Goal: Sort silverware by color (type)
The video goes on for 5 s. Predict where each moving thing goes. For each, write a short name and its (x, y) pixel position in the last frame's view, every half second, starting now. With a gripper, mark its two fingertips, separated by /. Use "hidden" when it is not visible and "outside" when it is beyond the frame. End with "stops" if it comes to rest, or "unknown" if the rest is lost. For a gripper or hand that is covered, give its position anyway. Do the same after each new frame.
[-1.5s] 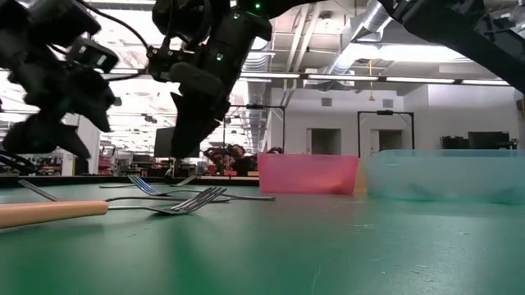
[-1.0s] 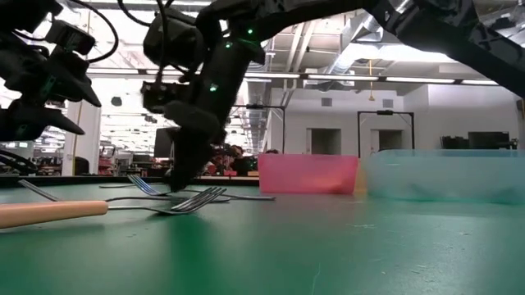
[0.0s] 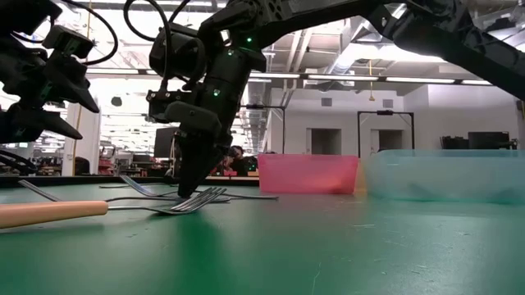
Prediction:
silver metal fork: (197, 193) (213, 175) (229, 157) (244, 139) (265, 132) (285, 125) (309, 127) (335, 118) hidden hidden hidden
robot's left gripper: (79, 138)/(95, 115) (85, 138)/(101, 116) (87, 138)/(103, 117) (90, 138)/(105, 117) (91, 138)/(106, 118) (88, 142)/(104, 123) (88, 143)/(104, 123) stops
robot's right gripper: (199, 206)/(201, 206) (216, 190)/(217, 190) (222, 158)/(223, 158) (234, 141)/(234, 142) (248, 131)/(249, 131) (271, 126)/(272, 127) (299, 128)/(300, 129) (329, 124)/(329, 124) (356, 121)/(357, 121) (384, 150)/(384, 150) (383, 165)/(384, 165)

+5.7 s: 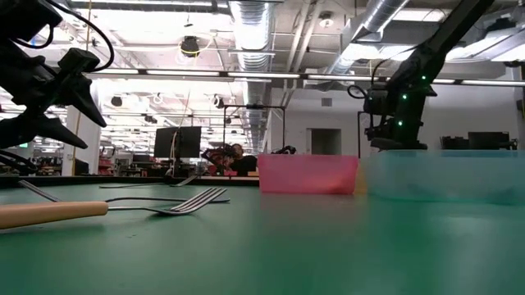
robot's right gripper: (392, 182)/(392, 181) (392, 183)/(393, 183) (392, 183)/(394, 183) (391, 183)/(394, 183) (392, 183)/(395, 183) (391, 184)/(394, 183) (388, 183)/(394, 183) (376, 168)/(382, 169) (354, 137)/(359, 140) (323, 102)/(325, 109) (302, 76)/(300, 85)

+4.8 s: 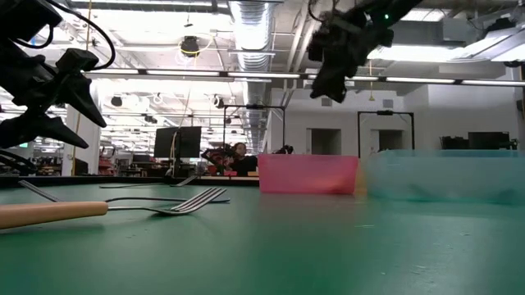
black-handled fork: (149, 184) (149, 184) (149, 184) (149, 184) (149, 184) (149, 184) (150, 185) (163, 154) (179, 112) (201, 80) (222, 48)
robot's left gripper: (87, 146)/(104, 129) (85, 148)/(102, 131) (123, 108)/(134, 85) (144, 118)/(159, 107) (148, 164)/(159, 164) (141, 189)/(148, 193) (141, 193)/(142, 193) (163, 160)/(163, 160) (195, 99)/(195, 99) (196, 93)/(196, 93) (232, 37)/(232, 37)
robot's right gripper: (311, 87)/(311, 96) (288, 60)/(285, 68) (271, 42)/(268, 50) (269, 55)/(269, 62) (269, 55)/(270, 63) (269, 55)/(270, 64) (268, 55)/(270, 64) (268, 55)/(270, 64) (262, 53)/(264, 60) (251, 44)/(255, 55) (237, 16)/(243, 34)

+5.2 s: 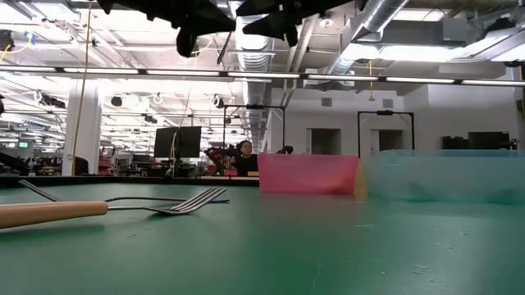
black-handled fork: (230, 34) (236, 29) (237, 27) (246, 27) (255, 28) (264, 28) (315, 60) (373, 82) (414, 114) (440, 152) (456, 180)
robot's left gripper: (236, 27)/(236, 27) (242, 18)/(242, 18) (242, 17)/(242, 17) (242, 17)/(242, 17) (236, 35)/(238, 25) (219, 40)/(225, 30) (204, 57)/(210, 51) (194, 52)/(200, 46) (190, 61)/(197, 54) stops
robot's right gripper: (236, 12)/(242, 30) (236, 6)/(241, 22) (236, 5)/(238, 12) (236, 6)/(237, 7) (239, 7)/(239, 8) (262, 28)/(262, 29) (308, 74)/(308, 75) (369, 78)/(369, 78) (414, 120)/(414, 120) (447, 158)/(447, 158) (459, 168)/(459, 168)

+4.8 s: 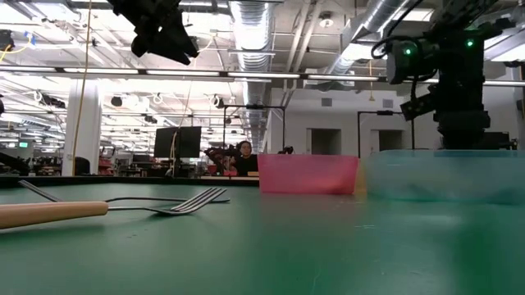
black-handled fork: (454, 175) (459, 188) (458, 193) (451, 194) stops
robot's left gripper: (190, 63)/(197, 57) (192, 60)/(199, 54) (192, 60)/(199, 54) (192, 60)/(199, 54) (194, 59)/(200, 52) (195, 58)/(201, 50) (198, 54)/(202, 43) (185, 18)/outside (137, 19)/outside outside outside
robot's right gripper: (459, 168)/(459, 167) (466, 179)/(465, 178) (464, 194)/(464, 193) (460, 196)/(459, 194) (460, 197)/(458, 194) (459, 195)/(457, 191) (399, 142)/(399, 143) (364, 81)/(364, 90) (361, 53)/(359, 67) (347, 30)/(349, 52) (360, 38)/(358, 62)

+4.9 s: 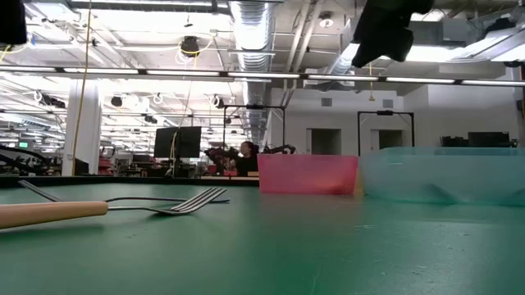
wooden-handled fork: (100, 209) (100, 209) (100, 209) (100, 209) (104, 209) (116, 190) (144, 162) (193, 142) (241, 122) (278, 109) (289, 108)
robot's left gripper: outside outside outside outside outside outside outside (95, 108)/(89, 107) (177, 119)/(175, 119) (210, 122)/(210, 121) (219, 121)/(220, 122)
robot's right gripper: (357, 39)/(357, 64) (366, 34)/(360, 58) (383, 21)/(373, 50) (382, 22)/(373, 50) (381, 23)/(372, 51) (380, 21)/(372, 50) outside/(349, 21) outside/(332, 3) (357, 14)/(343, 35) (355, 30)/(339, 44) (371, 83)/(349, 95)

